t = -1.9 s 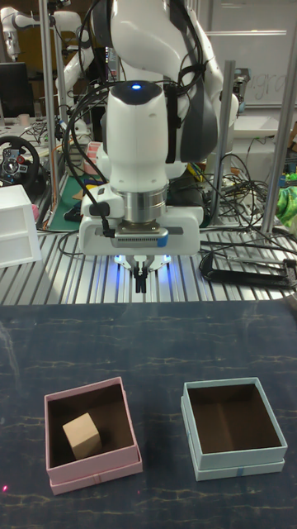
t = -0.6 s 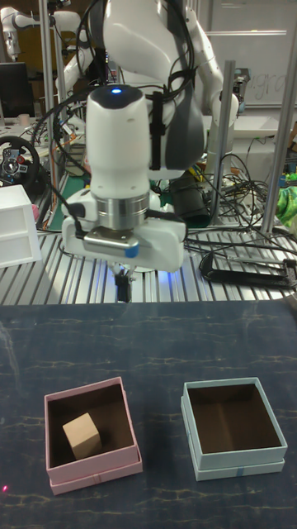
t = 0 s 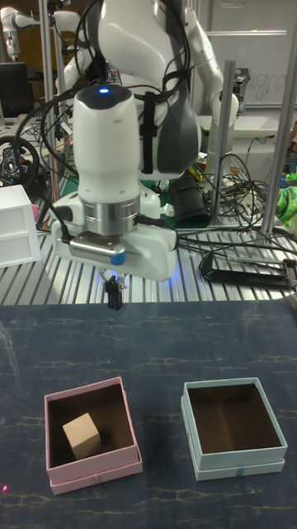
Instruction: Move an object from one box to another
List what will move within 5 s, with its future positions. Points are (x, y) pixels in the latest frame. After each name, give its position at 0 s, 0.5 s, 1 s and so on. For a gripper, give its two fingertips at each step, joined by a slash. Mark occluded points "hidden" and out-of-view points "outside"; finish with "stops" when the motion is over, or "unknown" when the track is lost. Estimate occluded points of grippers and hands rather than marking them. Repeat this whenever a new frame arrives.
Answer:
robot gripper: (112, 307)/(118, 309) (107, 310)/(113, 312) (107, 310)/(113, 312) (108, 310)/(114, 312) (100, 321)/(106, 323) (90, 334)/(96, 337) (83, 350)/(88, 353) (78, 370)/(83, 373) (75, 380)/(82, 385) (72, 384)/(85, 396) (69, 389)/(88, 407)

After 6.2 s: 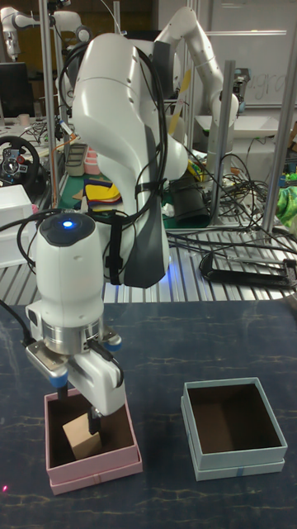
wooden cube: (83, 436) (83, 436) (83, 436) (83, 436) (83, 436) (83, 437) (83, 437) (83, 437) (83, 437) (83, 431) (88, 415)
robot gripper: (63, 400)/(95, 433) (62, 404)/(95, 438) (62, 410)/(94, 444) (62, 416)/(94, 450) (61, 419)/(93, 453) (64, 420)/(92, 450) (67, 420)/(92, 448) (70, 421)/(91, 446) (73, 422)/(91, 443) (74, 415)/(91, 436) (78, 399)/(97, 419)

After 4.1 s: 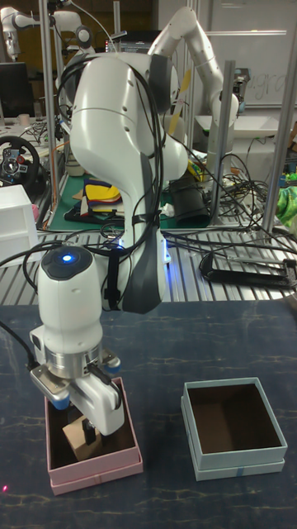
wooden cube: (83, 437) (83, 428) (90, 410) (100, 388) (111, 368) (121, 360) (141, 381) (161, 402) (166, 406) (161, 395) (158, 389)
light blue box: (233, 429) (233, 429) (233, 429) (233, 429) (233, 429) (233, 429) (235, 429) (236, 429) (238, 429) (242, 430) (244, 430)
robot gripper: (73, 422)/(90, 443) (74, 413)/(92, 433) (80, 395)/(99, 414) (90, 373)/(111, 390) (99, 353)/(122, 369) (110, 345)/(133, 361) (109, 347)/(133, 360) (108, 348)/(133, 359) (108, 348)/(133, 358) stops

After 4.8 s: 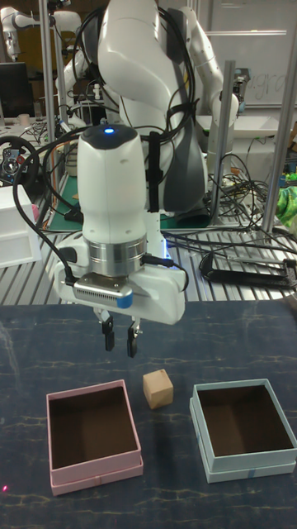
robot gripper: (110, 350)/(132, 357) (111, 350)/(131, 356) (118, 350)/(137, 355) (135, 347)/(151, 353) (152, 345)/(165, 351) (157, 345)/(168, 351) (159, 347)/(168, 352) (158, 349)/(165, 353) (158, 349)/(163, 351) (152, 344)/(169, 356) (146, 339)/(176, 361)

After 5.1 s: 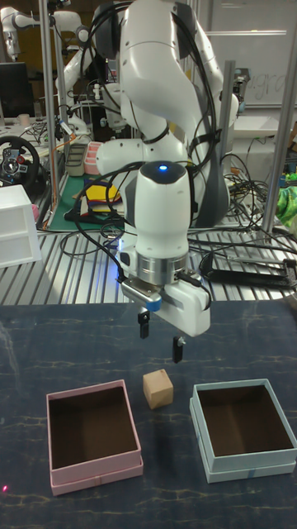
wooden cube: (158, 389) (158, 389) (158, 389) (158, 389) (158, 389) (158, 389) (158, 389) (158, 389) (158, 389) (158, 389) (163, 382)
robot gripper: (144, 338)/(177, 362) (145, 338)/(175, 365) (147, 339)/(173, 368) (149, 348)/(172, 378) (152, 362)/(172, 393) (152, 365)/(171, 394) (152, 367)/(169, 394) (153, 370)/(168, 395) (153, 373)/(167, 396) (153, 376)/(165, 396) (158, 370)/(171, 390)

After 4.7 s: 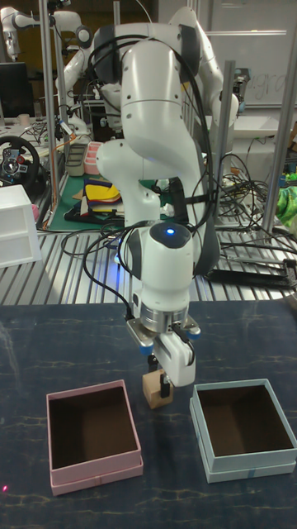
wooden cube: (158, 389) (166, 378) (174, 367) (183, 359) (190, 363) (194, 365) (194, 365) (197, 368) (205, 377) (214, 386) (222, 395)
robot gripper: (153, 377)/(165, 397) (160, 365)/(174, 386) (168, 354)/(183, 375) (175, 346)/(192, 367) (183, 350)/(200, 371) (185, 352)/(204, 373) (183, 353)/(206, 372) (185, 356)/(211, 375) (192, 364)/(220, 386) (199, 371)/(229, 396) (206, 379)/(238, 406)

